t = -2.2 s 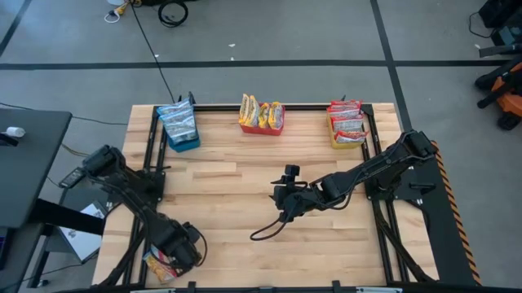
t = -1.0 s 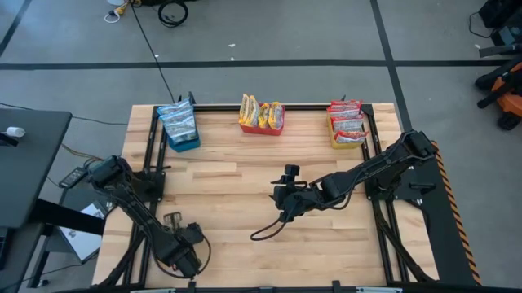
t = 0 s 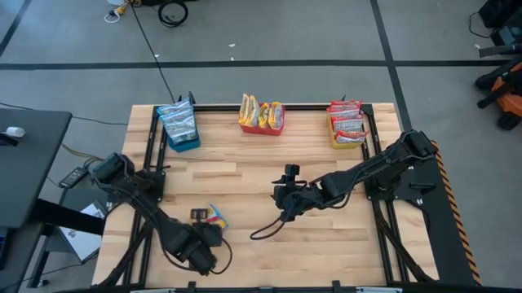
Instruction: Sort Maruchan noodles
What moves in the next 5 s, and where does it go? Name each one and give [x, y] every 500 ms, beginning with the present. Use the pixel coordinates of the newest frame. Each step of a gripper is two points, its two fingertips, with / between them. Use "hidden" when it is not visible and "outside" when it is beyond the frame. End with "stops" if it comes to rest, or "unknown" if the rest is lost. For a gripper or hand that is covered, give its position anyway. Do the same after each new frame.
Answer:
blue Maruchan noodle packet: [208, 223] [208, 223] [208, 223] [208, 223] [208, 223] [209, 221] [212, 211] [215, 201] [217, 193] hidden [170, 136]
robot's left gripper: [208, 233]/[208, 240] [205, 239]/[204, 250] [207, 245]/[208, 255] [213, 246]/[216, 256] [212, 237]/[215, 245] [211, 230]/[216, 242] [206, 224]/[209, 231] [210, 228]/[210, 228] [209, 186]/[209, 186] [183, 148]/[183, 148] [176, 138]/[176, 138]
robot's right gripper: [271, 195]/[272, 183] [267, 180]/[270, 169] [277, 212]/[279, 200] [290, 233]/[291, 221] [292, 235]/[292, 222] [291, 234]/[292, 221] [292, 236]/[292, 223] [293, 239]/[293, 226] [294, 242]/[294, 229] [296, 238]/[295, 226] [284, 232]/[285, 220]

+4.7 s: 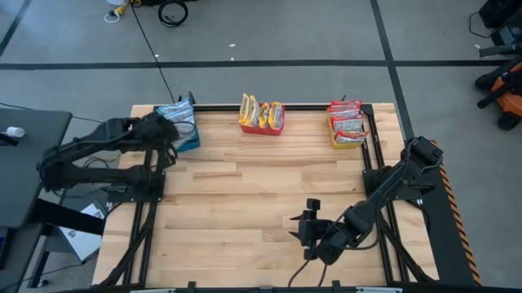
blue Maruchan noodle packet: hidden [176, 136] [191, 137] [191, 135] [192, 133] [190, 133] [188, 133] [187, 133] [187, 133] [186, 133] [182, 134]
robot's left gripper: [175, 140]/[175, 140] [180, 133]/[180, 133] [191, 136]/[191, 136] [188, 128]/[188, 128] [190, 134]/[190, 134] [183, 127]/[183, 127] [181, 128]/[181, 129] [180, 127]/[182, 132] [172, 120]/[177, 127] [180, 124]/[186, 130] [181, 128]/[187, 134]
robot's right gripper: [291, 232]/[291, 220] [283, 233]/[284, 221] [283, 233]/[284, 220] [284, 235]/[284, 223] [284, 236]/[285, 223] [284, 235]/[285, 222] [284, 234]/[284, 222] [282, 230]/[282, 218] [280, 226]/[280, 214] [282, 231]/[282, 219] [285, 237]/[286, 225]

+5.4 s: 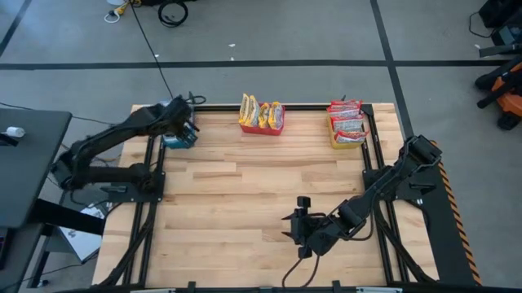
robot's left gripper: [180, 125]/[186, 131] [193, 143]/[198, 150] [205, 181]/[206, 190] [208, 197]/[207, 207] [217, 184]/[217, 194] [216, 164]/[215, 167] [208, 160]/[208, 161] [207, 161]/[207, 161] [203, 168]/[203, 168] stops
robot's right gripper: [283, 233]/[283, 220] [275, 224]/[276, 212] [274, 231]/[273, 224] [261, 207]/[261, 206] [259, 171]/[259, 171] [294, 147]/[294, 147] [315, 163]/[315, 163] [322, 168]/[322, 168] [324, 170]/[324, 169] stops

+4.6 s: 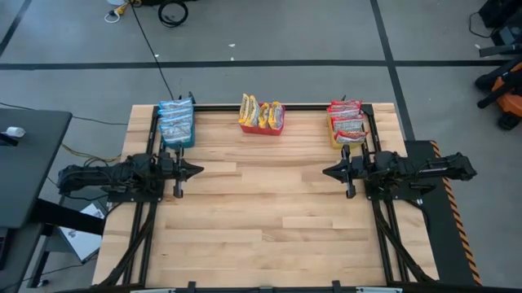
robot's left gripper: [204, 169]/[204, 169] [204, 168]/[204, 169] [203, 175]/[203, 177] [202, 181]/[201, 182] stops

